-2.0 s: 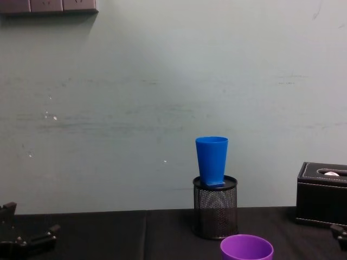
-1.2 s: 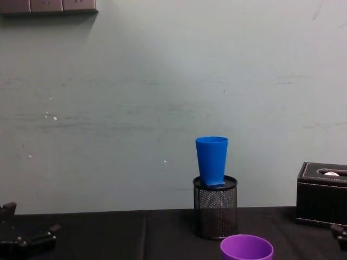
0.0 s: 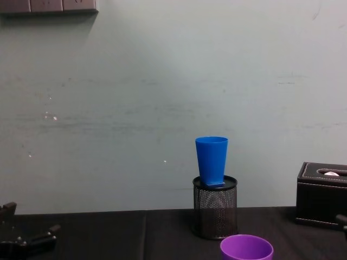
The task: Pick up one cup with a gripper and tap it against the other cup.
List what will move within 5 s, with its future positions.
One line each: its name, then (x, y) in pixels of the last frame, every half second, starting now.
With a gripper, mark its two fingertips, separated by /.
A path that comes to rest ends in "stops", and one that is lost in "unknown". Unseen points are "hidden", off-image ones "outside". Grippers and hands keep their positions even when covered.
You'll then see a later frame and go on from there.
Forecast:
robot's right gripper: (340, 220)/outside (341, 228)/outside outside/(327, 253) outside/(293, 258) outside/(272, 251) outside/(260, 242) outside/(250, 242) outside/(249, 240) outside/(246, 242) stops

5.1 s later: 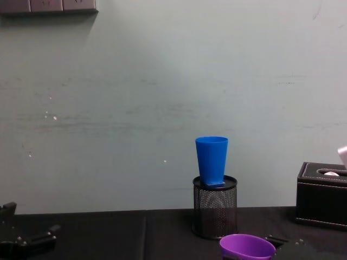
purple plastic cup: (247, 251) (247, 251) (247, 251) (247, 251) (247, 251) (247, 251) (247, 242) (239, 213) (229, 199) (227, 196) (227, 196)
robot's right gripper: outside/(245, 243) outside/(245, 243) outside/(245, 243) outside/(245, 243) outside/(245, 243) outside/(245, 243) (224, 235)/(242, 216) (217, 197)/(235, 182) (207, 184)/(224, 170) stops

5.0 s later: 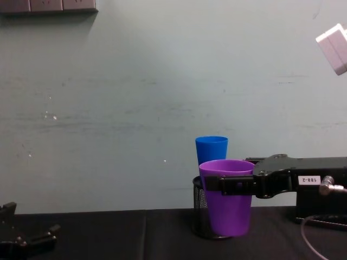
purple plastic cup: (227, 196) (227, 196) (227, 196) (226, 189) (218, 169) (214, 150) (212, 144) (213, 145) (211, 141) (212, 138) (212, 138)
robot's right gripper: (207, 183)/(224, 169) (207, 183)/(224, 169) (207, 183)/(224, 169) (206, 177)/(224, 163) (198, 154)/(217, 144) (197, 134)/(216, 126) (196, 131)/(214, 124) (197, 133)/(215, 126) (195, 130)/(213, 123) stops

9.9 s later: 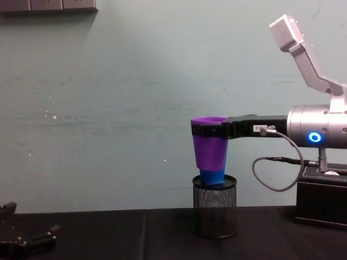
purple plastic cup: (210, 142) (214, 149) (225, 163) (235, 177) (238, 184) (238, 185) (238, 184) (238, 184) (238, 184) (232, 208) (241, 244)
robot's right gripper: (194, 130)/(212, 124) (197, 135)/(215, 128) (208, 144)/(226, 136) (215, 162)/(233, 153) (218, 169)/(235, 160) (218, 168)/(236, 159) (218, 168)/(236, 159) (218, 168)/(236, 159) (218, 168)/(236, 159) (213, 202)/(230, 189) (221, 243)/(238, 223)

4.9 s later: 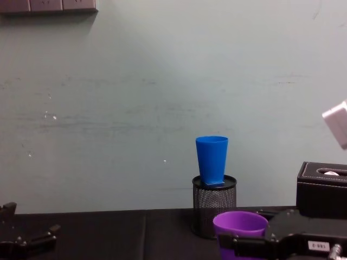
purple plastic cup: (241, 243) (241, 247) (242, 249) (243, 250) (244, 251) stops
robot's right gripper: (220, 238)/(237, 219) (221, 251)/(238, 230) (223, 257)/(239, 236) outside/(239, 241) outside/(239, 242) outside/(242, 242) outside/(243, 234) (233, 215)/(260, 194) (288, 214)/(326, 204) stops

